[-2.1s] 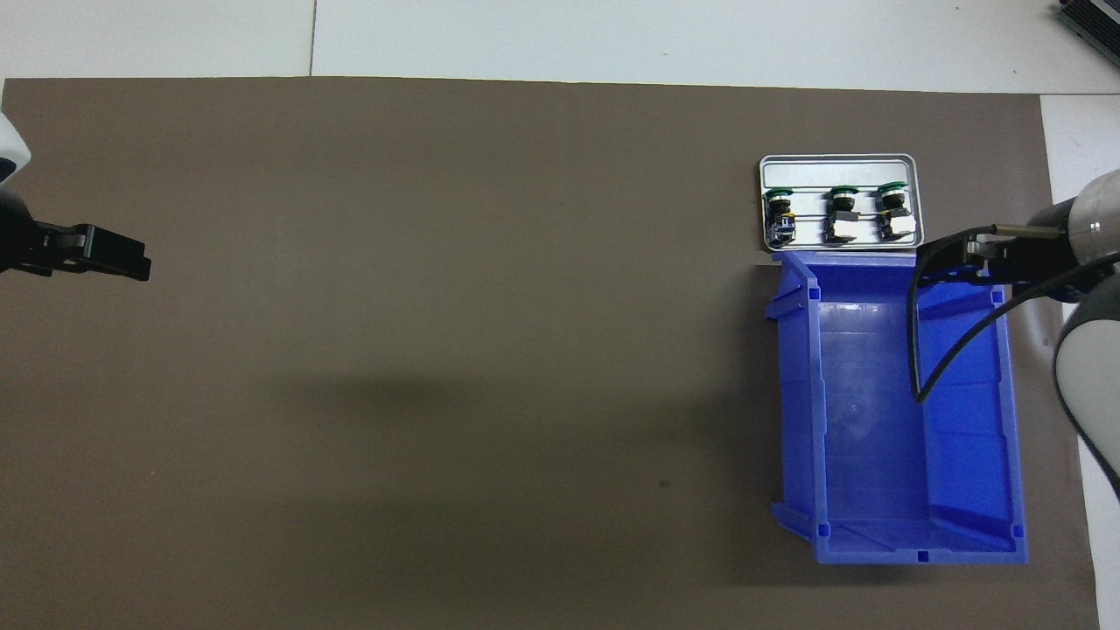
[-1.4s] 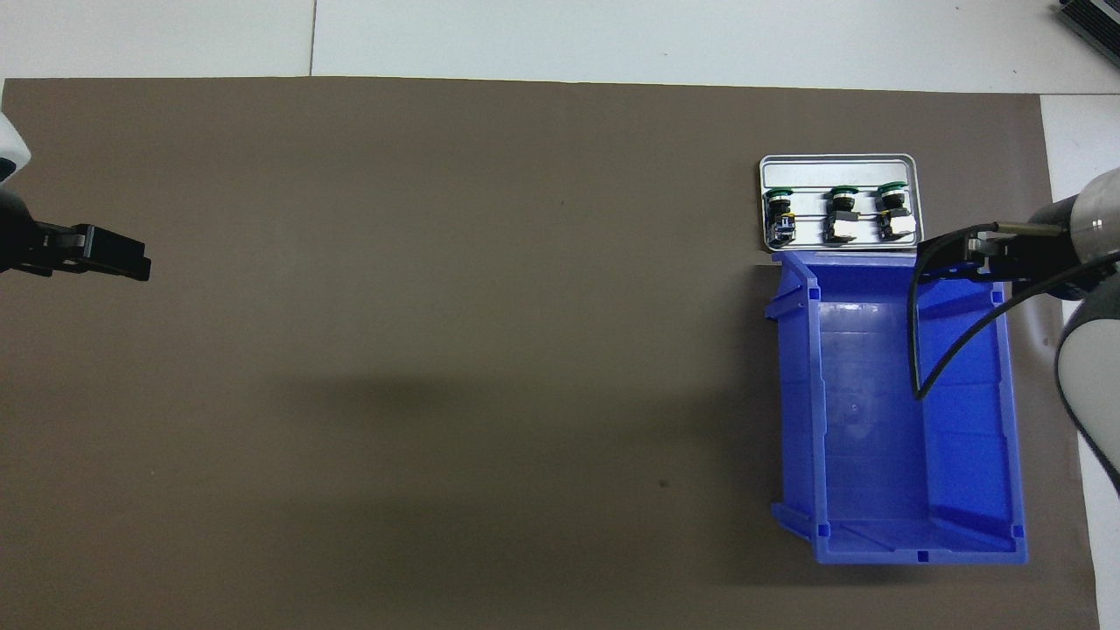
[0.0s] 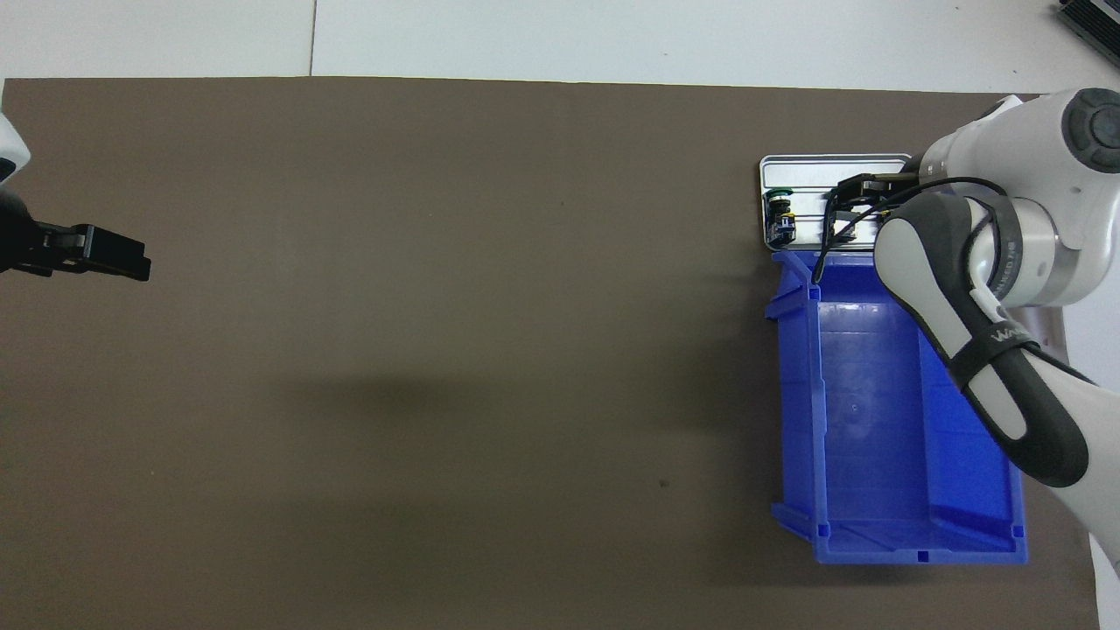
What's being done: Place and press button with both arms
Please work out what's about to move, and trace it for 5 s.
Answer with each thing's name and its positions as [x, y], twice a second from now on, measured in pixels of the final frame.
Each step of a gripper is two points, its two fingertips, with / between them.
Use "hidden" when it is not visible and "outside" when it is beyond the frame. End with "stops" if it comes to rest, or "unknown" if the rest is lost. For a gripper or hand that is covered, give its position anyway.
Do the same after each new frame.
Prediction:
robot's right gripper: [906, 206]/[846, 203] [877, 213]/[824, 212] [853, 223]/[827, 223] [847, 198]/[819, 192] [722, 227]/[700, 207] [602, 274]/[592, 244] [500, 309]/[500, 279] [463, 328]/[467, 300] [452, 359]/[453, 331] [451, 372]/[455, 319] [495, 344]/[494, 277]

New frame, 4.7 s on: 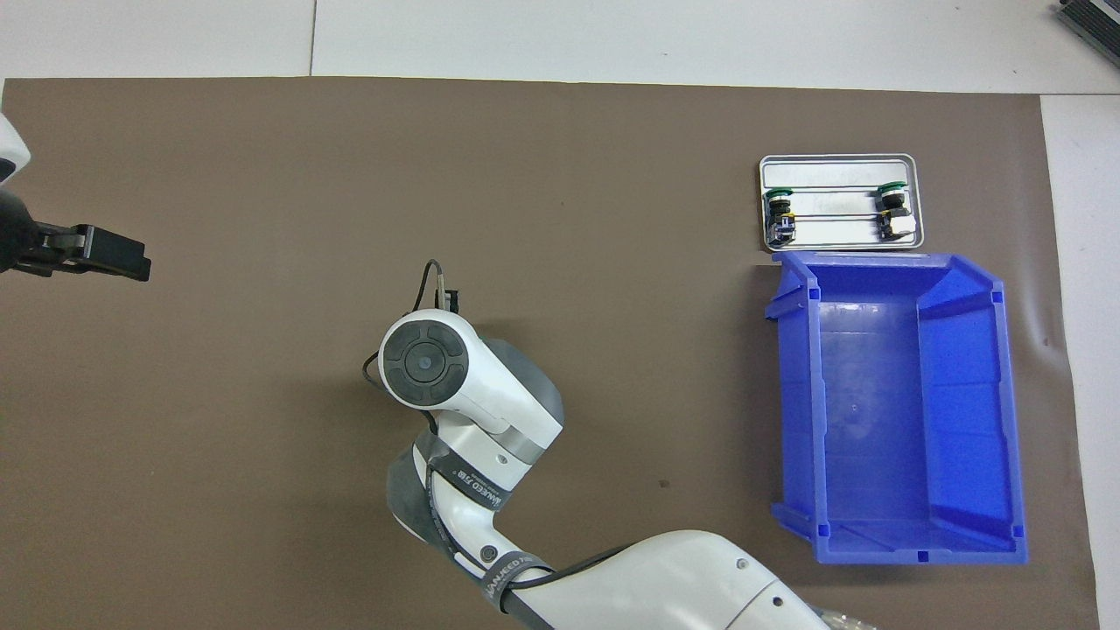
robot's left gripper: [144, 271]/[52, 267] [144, 271]/[52, 267] [144, 271]/[52, 267] [144, 271]/[52, 267] [144, 271]/[53, 267] [157, 272]/[66, 266] [224, 292]/[150, 249] [283, 325]/[226, 264] [392, 343]/[355, 285] [454, 355]/[437, 309] [466, 373]/[455, 328]
robot's right gripper: [449, 368]/[454, 307] [536, 334]/[531, 265] [695, 306]/[662, 238] [871, 320]/[801, 278] [1005, 308]/[917, 289] [1043, 297]/[946, 283] [1031, 311]/[935, 302] stops

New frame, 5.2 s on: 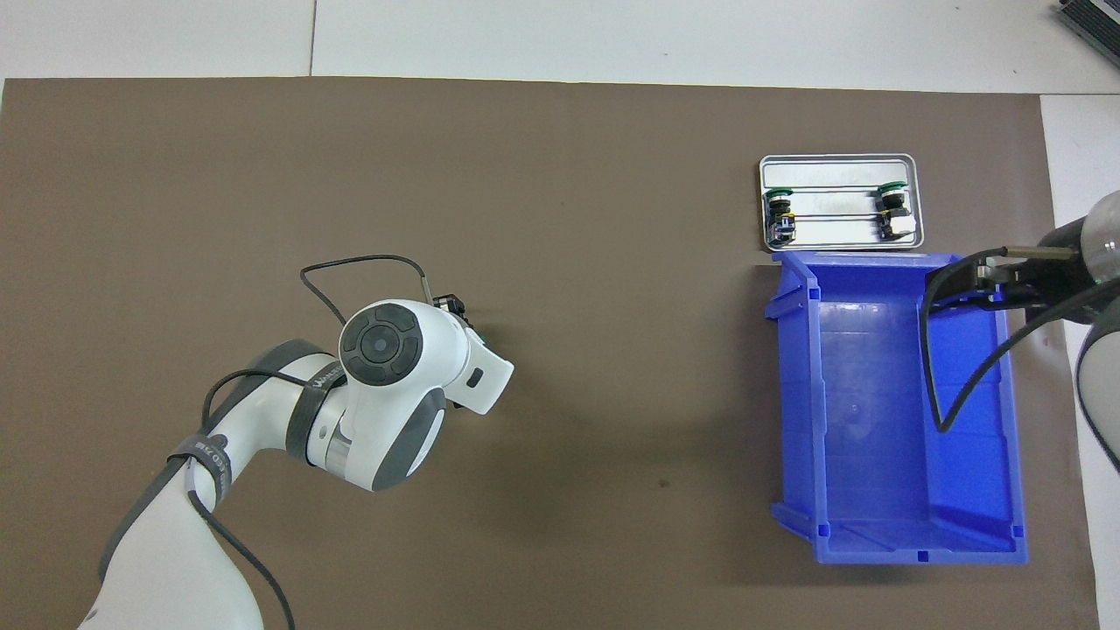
green push button: hidden hidden hidden hidden hidden [421, 292] [386, 273] [387, 286] [407, 312] [435, 333] [460, 354]
robot's left gripper: [476, 375]/[467, 331] [479, 373]/[471, 338] [476, 366]/[472, 341] [467, 359]/[462, 335] [464, 319]/[454, 296] [438, 307]/[428, 283] [402, 290]/[394, 267] [394, 306]/[387, 281] [421, 330]/[412, 306] [452, 346]/[442, 322] [478, 367]/[469, 343]

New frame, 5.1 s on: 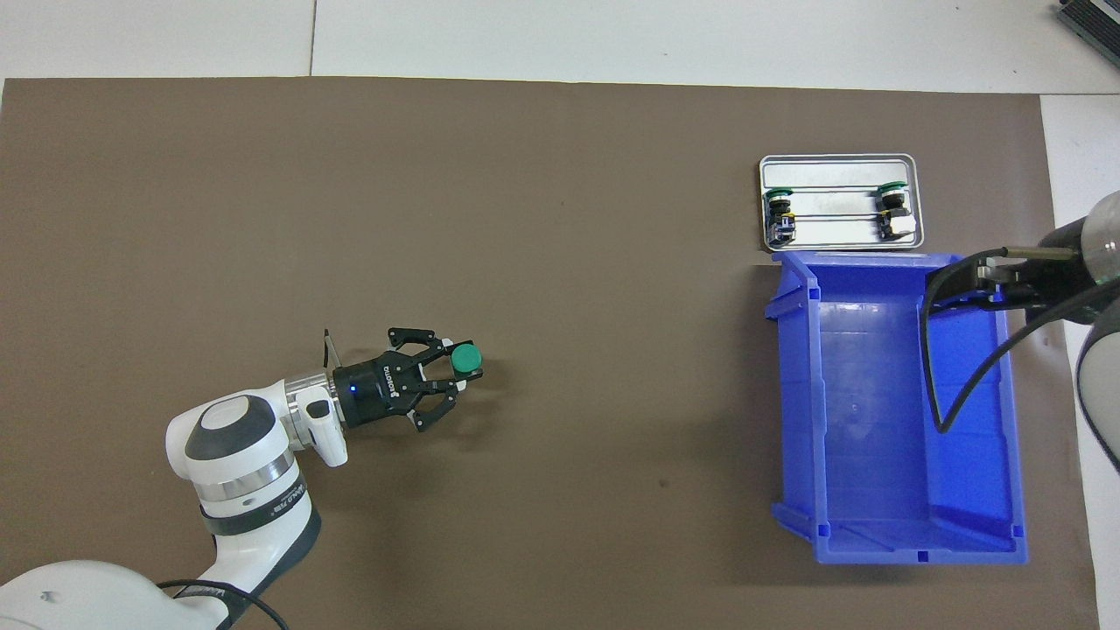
green push button: [465, 359] [471, 383] [457, 383] stops
robot's left gripper: [480, 370]/[472, 346] [485, 397]/[478, 371] [472, 394]/[464, 369] [471, 399]/[460, 365] [467, 415]/[449, 356] [461, 422]/[444, 364] [385, 421]/[371, 363] [320, 370]/[318, 311] [323, 349]/[307, 301] [388, 349]/[335, 317] [416, 353]/[346, 336]

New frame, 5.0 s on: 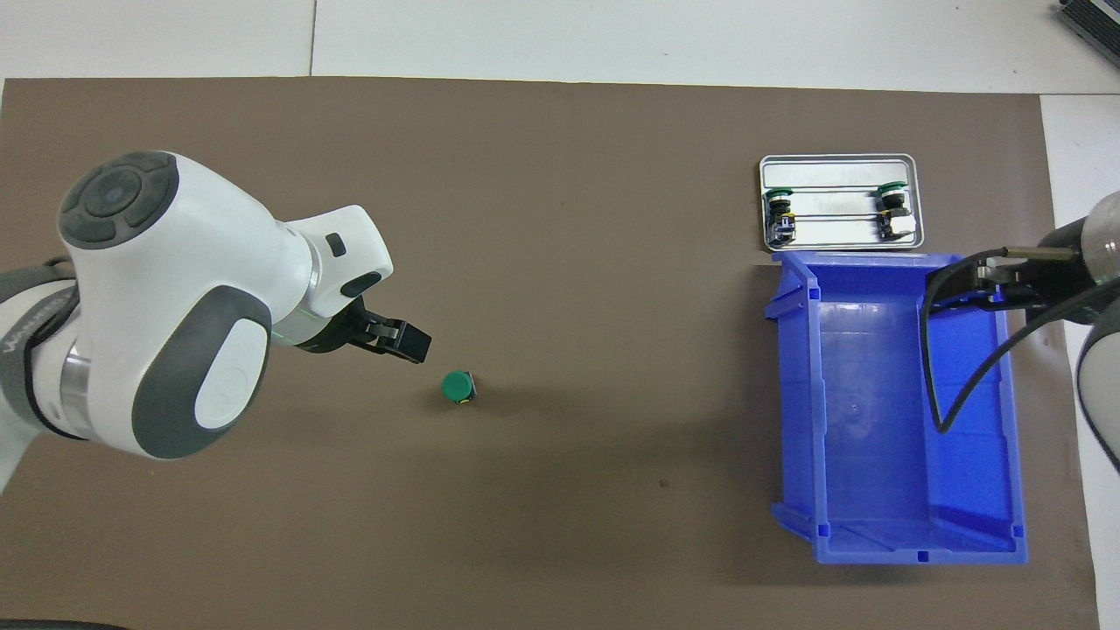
robot's left gripper: [418, 354]/[348, 336] [426, 355]/[378, 356] [446, 380]/[445, 380] [448, 372]/[448, 372] [453, 379]/[452, 379] [460, 390]/[459, 390] [459, 389]/[458, 389] [459, 390]/[458, 390] [454, 369]/[453, 369] [342, 315]/[342, 315] [169, 318]/[169, 318]
robot's right gripper: [1026, 316]/[931, 307] [1026, 316]/[931, 307] [1026, 316]/[931, 307] [1026, 316]/[931, 307] [1026, 316]/[931, 307] [1030, 316]/[935, 307] [1025, 316]/[929, 307] [1014, 314]/[919, 307] [964, 302]/[870, 300] [841, 308]/[751, 306] [672, 331]/[590, 325]

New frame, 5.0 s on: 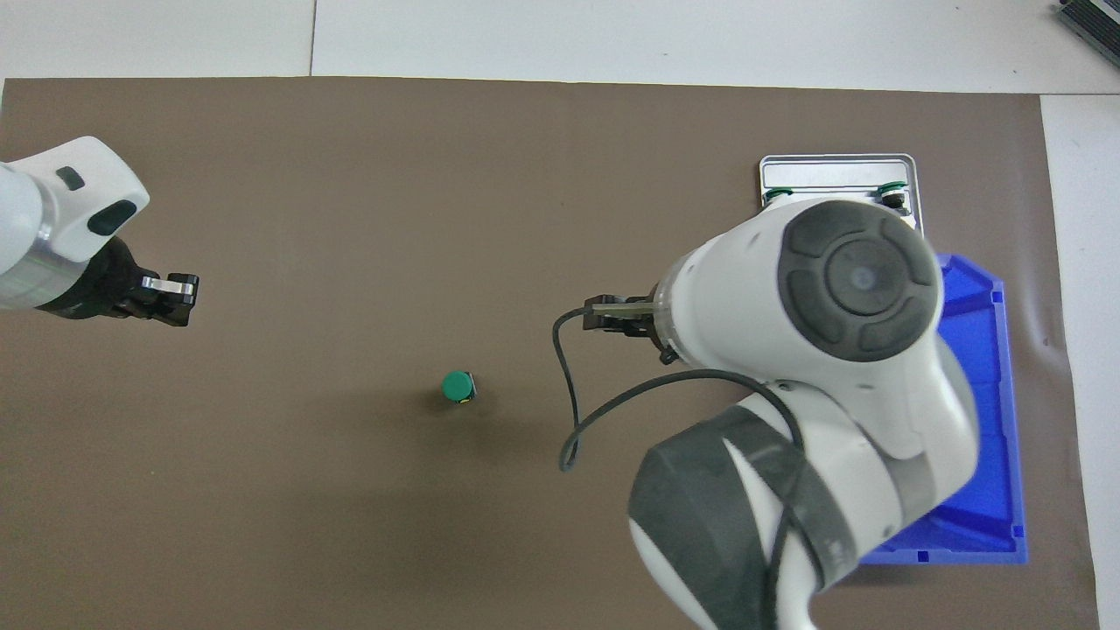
robot's left gripper: [175, 318]/[174, 318] [165, 318]/[131, 319] [189, 315]/[101, 316] [185, 316]/[98, 309] stops
robot's right gripper: [684, 328]/[601, 322] [571, 353]/[496, 345] [518, 372]/[454, 367] [491, 377]/[431, 375] [492, 379]/[447, 379] [482, 368]/[458, 367] [588, 286]/[561, 283] [751, 279]/[721, 280] [887, 289]/[860, 295] [882, 310]/[857, 316] [868, 315]/[845, 319]

